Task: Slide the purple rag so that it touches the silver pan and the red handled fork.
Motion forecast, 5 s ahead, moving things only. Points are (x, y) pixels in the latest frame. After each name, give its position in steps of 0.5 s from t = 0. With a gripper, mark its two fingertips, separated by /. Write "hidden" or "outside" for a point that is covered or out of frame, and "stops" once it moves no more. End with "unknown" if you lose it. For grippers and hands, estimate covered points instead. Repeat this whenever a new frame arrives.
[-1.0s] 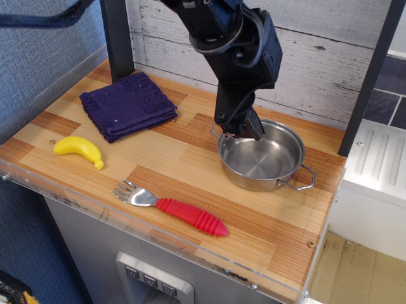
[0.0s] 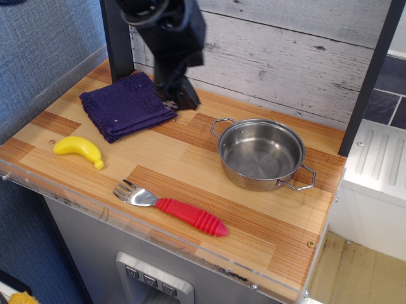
purple rag: (128, 106) (128, 106) (128, 106) (128, 106) (128, 106) (128, 106) (128, 106) (139, 111) (169, 122) (187, 143) (183, 159)
silver pan: (261, 155) (261, 155) (261, 155) (261, 155) (261, 155) (261, 155) (261, 155) (261, 155) (261, 155) (276, 166) (281, 172)
black robot gripper: (183, 110)/(195, 108) (145, 95)/(154, 92) (109, 85)/(115, 81) (129, 104)/(131, 100) (142, 117)/(142, 112) (142, 119)/(142, 114) (143, 121)/(142, 116) (154, 125)/(153, 120) (183, 138)/(183, 133) (203, 162)/(203, 156) (197, 178)/(198, 172)

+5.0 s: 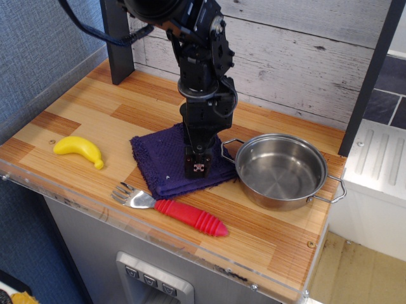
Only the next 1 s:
black robot gripper: (197, 178)/(198, 172) (195, 155)/(195, 150) (193, 122)/(193, 117)

